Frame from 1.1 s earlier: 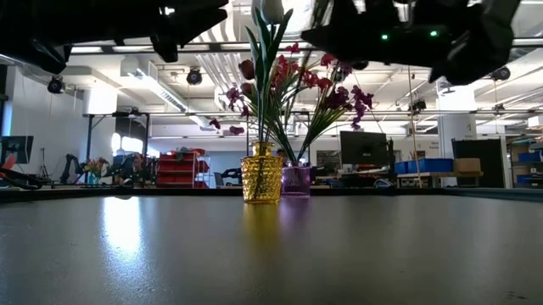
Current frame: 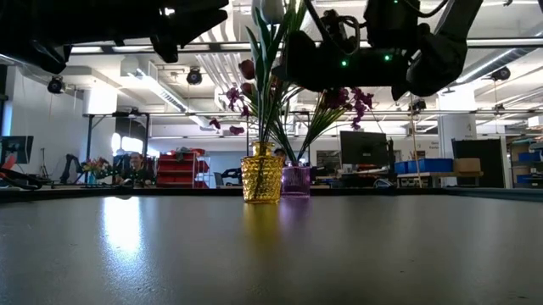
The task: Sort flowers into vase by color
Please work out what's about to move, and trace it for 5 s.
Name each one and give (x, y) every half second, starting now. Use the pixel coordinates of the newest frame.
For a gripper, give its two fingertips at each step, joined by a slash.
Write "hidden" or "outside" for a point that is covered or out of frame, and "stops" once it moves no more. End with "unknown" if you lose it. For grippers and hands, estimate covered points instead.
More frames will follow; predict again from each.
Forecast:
red artificial flower bunch: (286, 51) (276, 65) (267, 78) (274, 80) (277, 82) stops
left gripper: (228, 14)/(229, 2) (228, 14)/(229, 2) (228, 14)/(229, 2) (228, 17)/(230, 4) (226, 28)/(227, 17) (222, 45)/(222, 38) (218, 63)/(217, 58) (200, 73)/(199, 69) (182, 83)/(181, 79) (165, 82)/(163, 78) (150, 77)/(149, 74)
right gripper: (272, 69)/(276, 73) (266, 83)/(270, 87) (257, 91)/(260, 95) (267, 95)/(273, 99) (285, 98)/(291, 102) (308, 102)/(313, 106) (331, 106)/(334, 109) (362, 98)/(365, 102) (394, 91)/(395, 94) (415, 83)/(416, 87) (418, 80)/(419, 83)

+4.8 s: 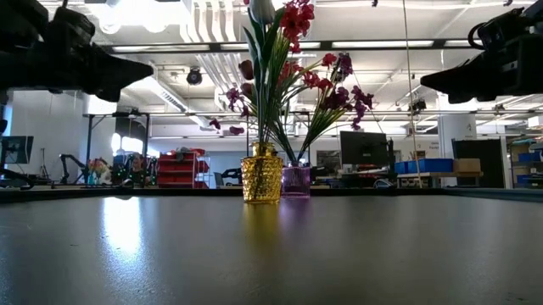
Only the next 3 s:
left gripper: (154, 71)/(153, 68) (147, 86)/(146, 83) (151, 103)/(150, 99) (152, 112)/(151, 109) (153, 122)/(152, 119) stops
right gripper: (420, 79)/(421, 82) (415, 82)/(416, 85) (412, 93)/(413, 97) stops

